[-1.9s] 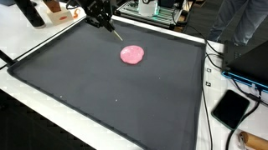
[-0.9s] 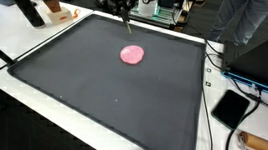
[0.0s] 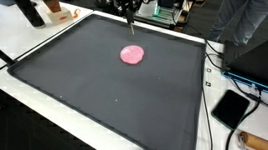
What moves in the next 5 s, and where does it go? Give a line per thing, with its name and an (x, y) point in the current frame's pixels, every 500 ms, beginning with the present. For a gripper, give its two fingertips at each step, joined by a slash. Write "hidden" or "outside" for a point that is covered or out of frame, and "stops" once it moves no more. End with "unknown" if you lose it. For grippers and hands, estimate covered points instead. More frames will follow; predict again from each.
thin wooden stick: (132, 28) (138, 34) (143, 40) (144, 46) (143, 46) (143, 46) (143, 46) (142, 47) (139, 47) (137, 46) (134, 41)
gripper: (128, 24)/(131, 23) (137, 28)/(139, 28) (144, 35)/(147, 35) (148, 43)/(149, 43) (147, 44)/(149, 45) (148, 43)/(150, 43) (148, 44)/(150, 45) (146, 44)/(148, 45) (143, 45)/(145, 45) (139, 43)/(141, 43) (135, 37)/(138, 37)

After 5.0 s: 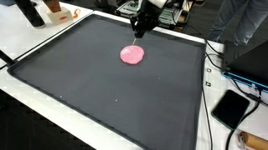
thin wooden stick: (134, 41) (135, 30) (135, 19) (136, 5) (137, 3) (138, 8) (138, 20) (134, 30) (129, 39) (126, 44) (126, 46)
gripper: (135, 37)/(138, 37) (134, 26)/(137, 26) (134, 12)/(137, 12) outside outside outside (137, 14)/(140, 13) (133, 26)/(135, 25) (127, 35)/(129, 34) (123, 41)/(126, 40) (124, 44)/(127, 43)

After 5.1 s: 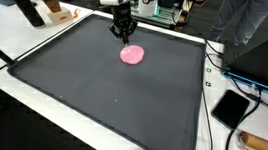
thin wooden stick: (126, 47) (126, 48) (126, 48) (126, 48) (126, 45) (127, 38) (131, 25) (135, 14) (139, 9) (139, 7) (136, 8)
gripper: (124, 44)/(127, 43) (125, 45)/(127, 44) (124, 45)/(127, 44) (124, 45)/(126, 44) (124, 43)/(126, 42) (124, 34)/(126, 34) (128, 18)/(131, 18) (134, 5)/(137, 4) (138, 2)/(141, 1) (138, 2)/(141, 1) (131, 2)/(134, 1)

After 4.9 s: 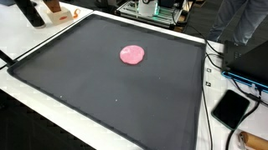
thin wooden stick: (136, 7) (134, 12) (132, 17) (130, 23) (129, 28) (129, 32) (130, 35) (130, 36) (134, 34) (137, 32) (140, 31)
gripper: (133, 1)/(136, 0) (128, 5)/(131, 3) (126, 13)/(128, 11) (124, 20)/(126, 18) (123, 27)/(125, 25) (124, 31)/(126, 29) (124, 33)/(126, 31) (125, 35)/(126, 33) (126, 36)/(128, 34) (131, 33)/(132, 31) (134, 28)/(137, 26)

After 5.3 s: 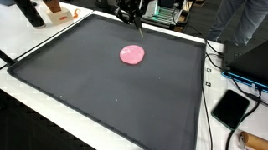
thin wooden stick: (141, 32) (138, 35) (133, 37) (133, 37) (136, 37) (142, 38) (143, 42) (142, 45) (142, 46) (140, 47) (139, 48)
gripper: (137, 28)/(139, 27) (136, 31)/(139, 30) (134, 33)/(137, 33) (134, 33)/(136, 33) (137, 33)/(140, 33) (146, 34)/(148, 35) (148, 39)/(149, 40) (146, 42)/(148, 43) (146, 44)/(147, 45) (145, 45)/(146, 46) (143, 45)/(145, 46)

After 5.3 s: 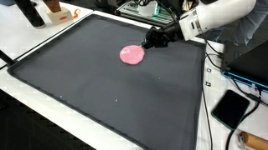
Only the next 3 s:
thin wooden stick: (138, 48) (133, 50) (130, 45) (130, 39) (132, 30) (134, 21) (136, 15)
gripper: (142, 45)/(143, 47) (137, 47)/(138, 48) (131, 42)/(134, 43) (130, 35)/(133, 35) (131, 25)/(134, 25) (133, 13)/(136, 13) (134, 7)/(138, 7)

